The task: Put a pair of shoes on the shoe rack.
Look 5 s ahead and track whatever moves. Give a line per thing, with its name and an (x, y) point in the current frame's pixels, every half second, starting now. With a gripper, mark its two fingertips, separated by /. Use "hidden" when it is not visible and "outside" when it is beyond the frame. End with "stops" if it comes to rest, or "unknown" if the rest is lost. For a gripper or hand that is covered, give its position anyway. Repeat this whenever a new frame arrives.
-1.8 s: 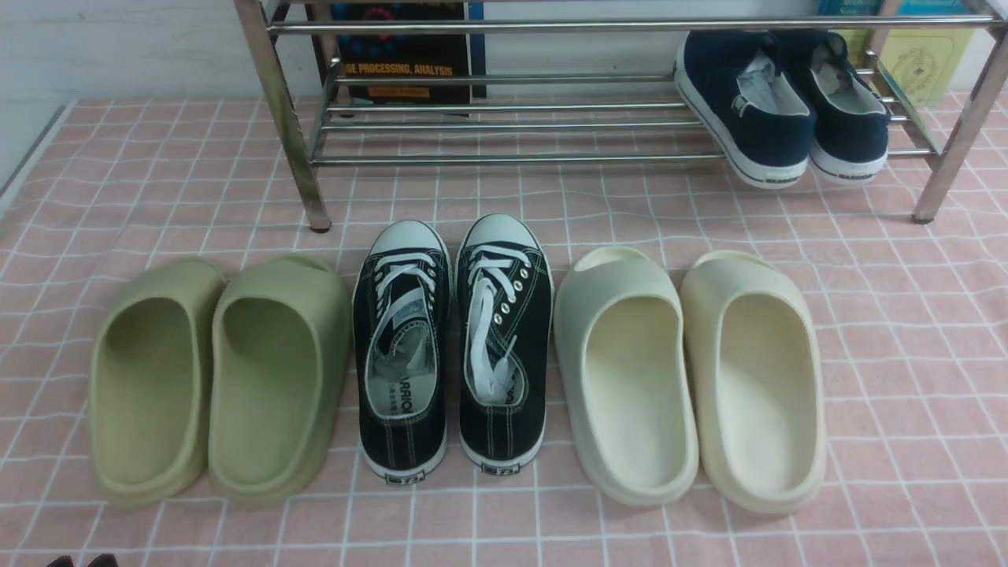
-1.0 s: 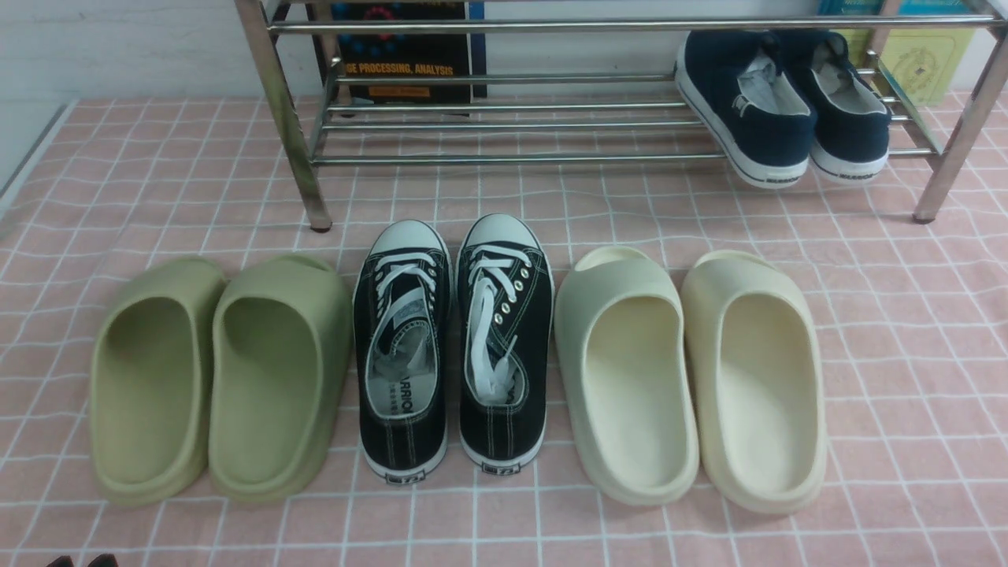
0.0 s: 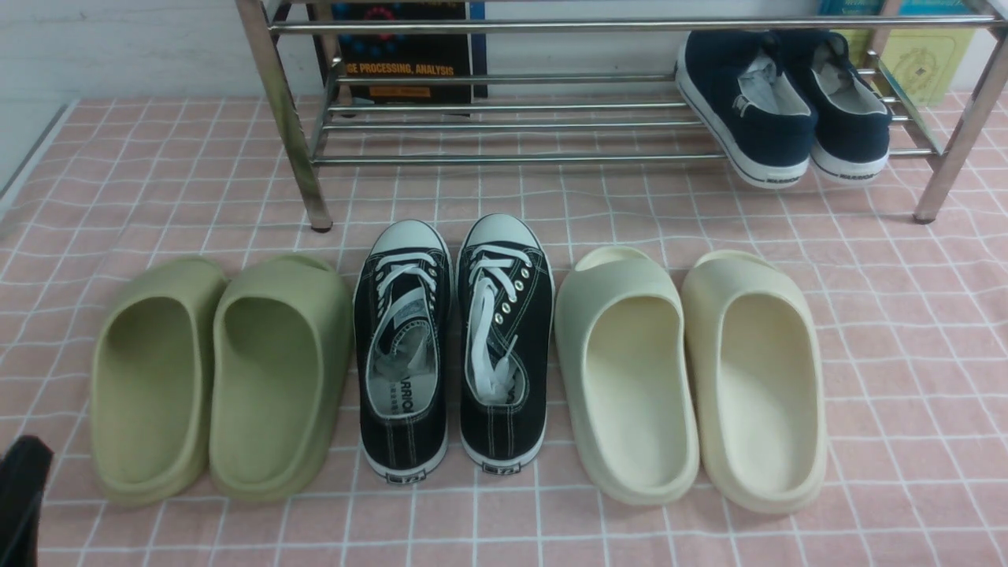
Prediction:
black canvas sneaker: (403, 350) (403, 350) (403, 350) (403, 350) (402, 342) (398, 324) (414, 258) (455, 160) (467, 132) (451, 117) (436, 101)
robot's left gripper: (0, 446)/(47, 451) outside outside (276, 329)/(276, 330) (370, 348)/(405, 353) (393, 384)/(400, 384) (391, 225)/(392, 225) (452, 161)/(453, 161) (442, 142)/(444, 142) (437, 131)/(439, 130) (429, 106)/(433, 105)

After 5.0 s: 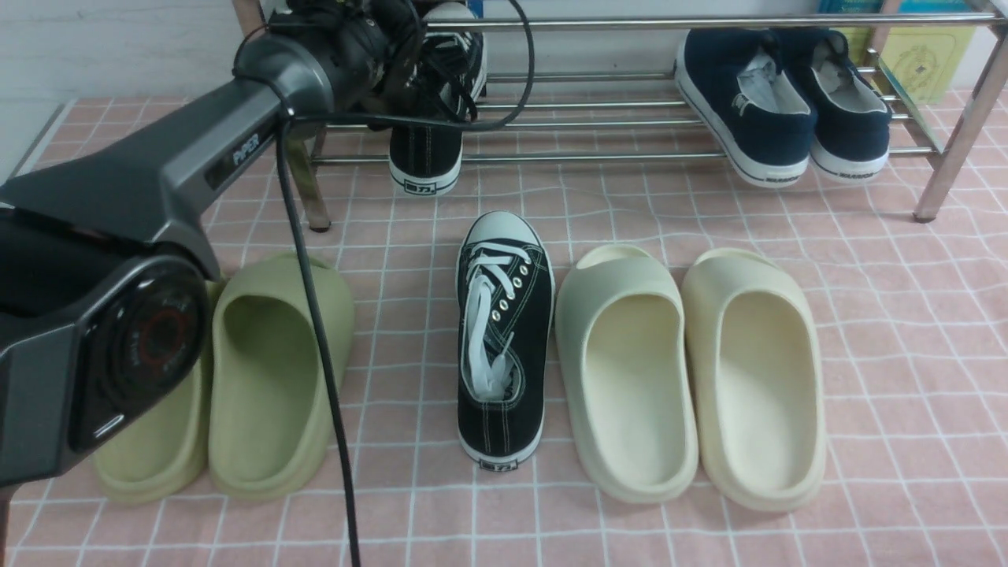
black canvas sneaker: (504, 340) (504, 340) (504, 340) (504, 340) (504, 340) (525, 254) (544, 159) (535, 132) (526, 124) stops
robot's left gripper: (429, 106)/(433, 105) (407, 111)/(446, 100) (451, 179)/(484, 179) (496, 331)/(538, 341) (478, 360)/(538, 374) (520, 274)/(523, 275) (538, 174)/(541, 174) (546, 126)/(549, 126) (516, 116)/(555, 109) (515, 135)/(531, 137) (531, 272)/(532, 272)

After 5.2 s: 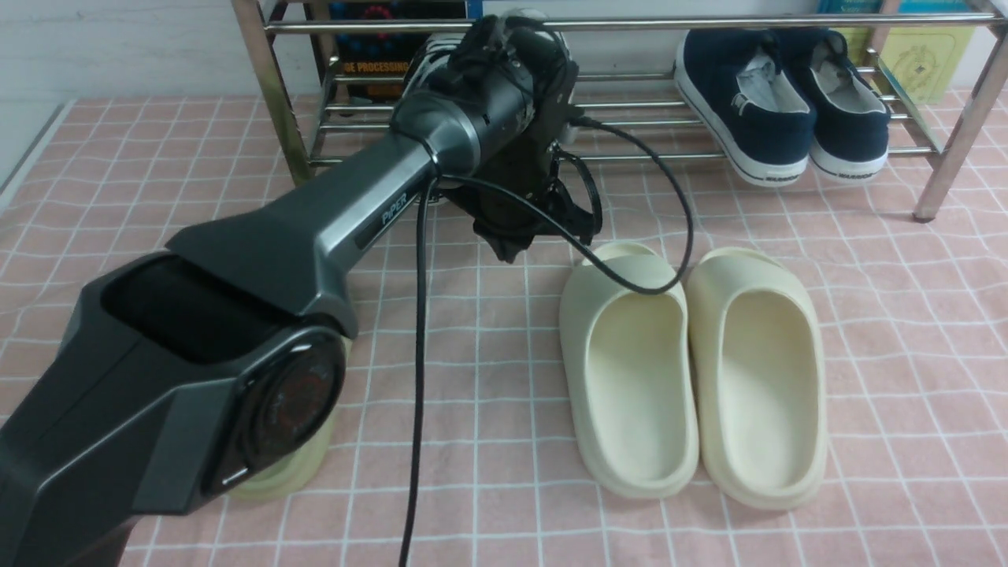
black canvas sneaker: (526, 123) (533, 108) stops
robot's left gripper: (539, 254)/(540, 254) (564, 208)/(565, 209) (585, 173)/(587, 174) (572, 153)/(576, 154) (499, 210)/(504, 211) (480, 171)/(485, 172) (463, 162)/(469, 164) outside (8, 89)/(21, 90) outside (23, 465)/(26, 465)

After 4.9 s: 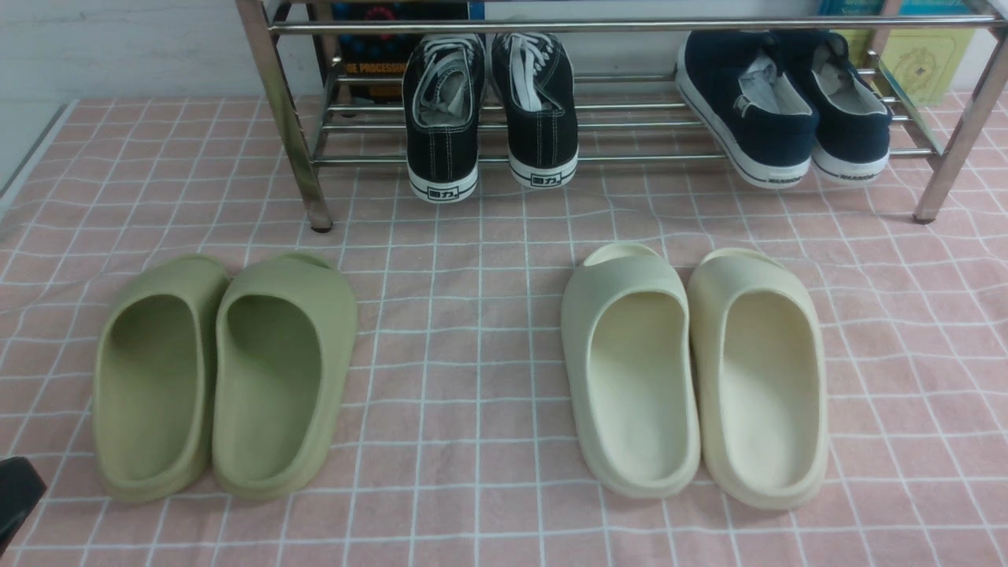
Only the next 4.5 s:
robot's left gripper: (24, 463)/(26, 463) (36, 407)/(42, 411) outside (48, 530)/(55, 530) (70, 562)/(77, 563) stops

